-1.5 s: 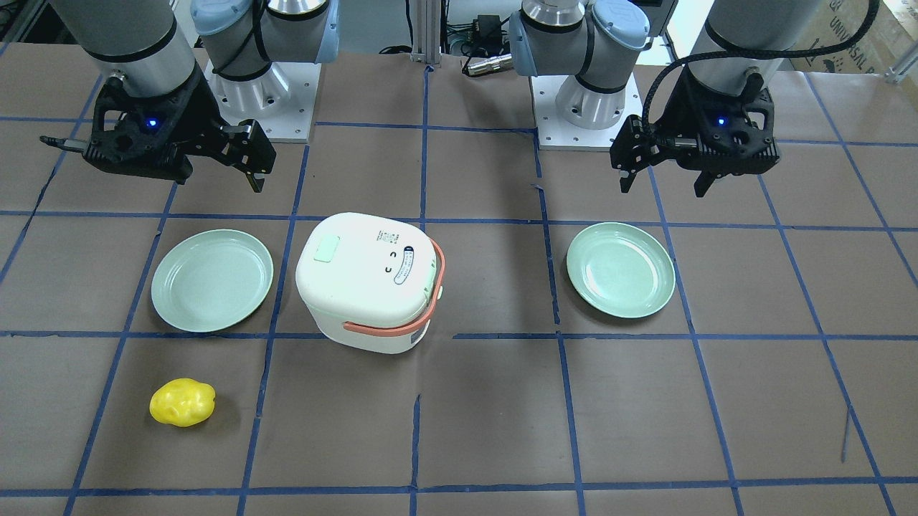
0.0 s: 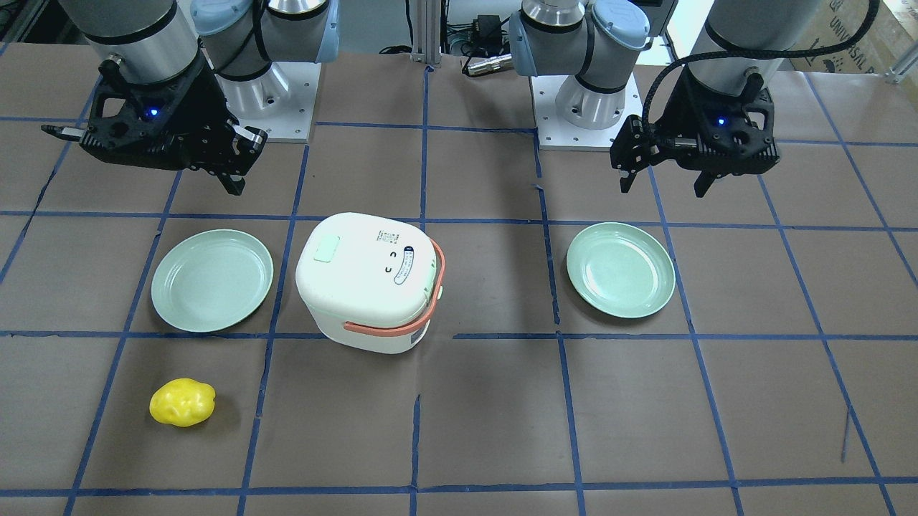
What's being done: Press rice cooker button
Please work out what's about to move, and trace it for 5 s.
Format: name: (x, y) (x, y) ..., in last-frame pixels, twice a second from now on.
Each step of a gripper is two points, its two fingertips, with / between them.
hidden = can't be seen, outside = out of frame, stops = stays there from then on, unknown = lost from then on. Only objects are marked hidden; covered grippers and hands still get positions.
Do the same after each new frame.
robot's right gripper: (238, 190)/(235, 190) (264, 193)/(263, 193) (308, 216)/(307, 216) (319, 234)/(319, 234) (324, 242)/(323, 242) (325, 244)/(324, 244) (325, 246)/(325, 246) stops

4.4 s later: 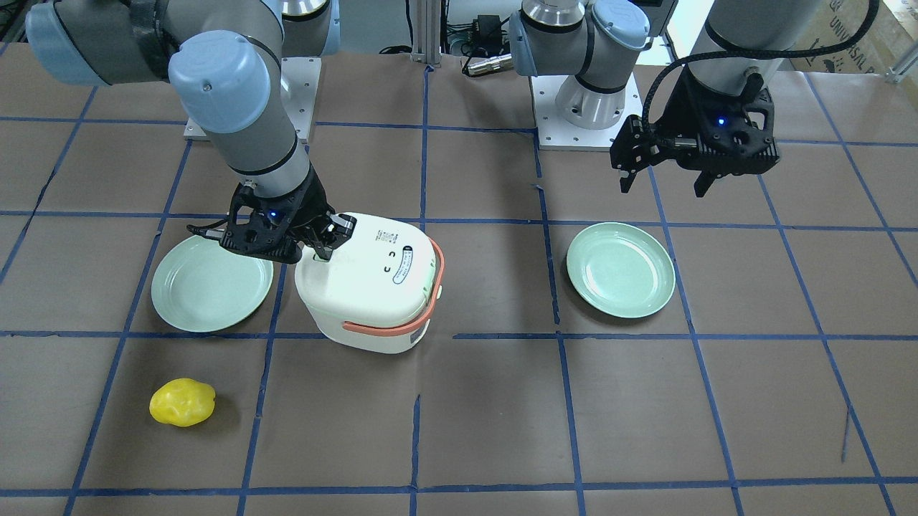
white rice cooker lid: (367, 267) (367, 265) (379, 259) (397, 250) (415, 242) stops
robot's right gripper: (327, 252)/(326, 252) (326, 253)/(326, 252) (321, 249)/(320, 249) (286, 226)/(283, 226) (225, 206)/(214, 206) (230, 180)/(174, 181) (241, 182)/(163, 182) stops

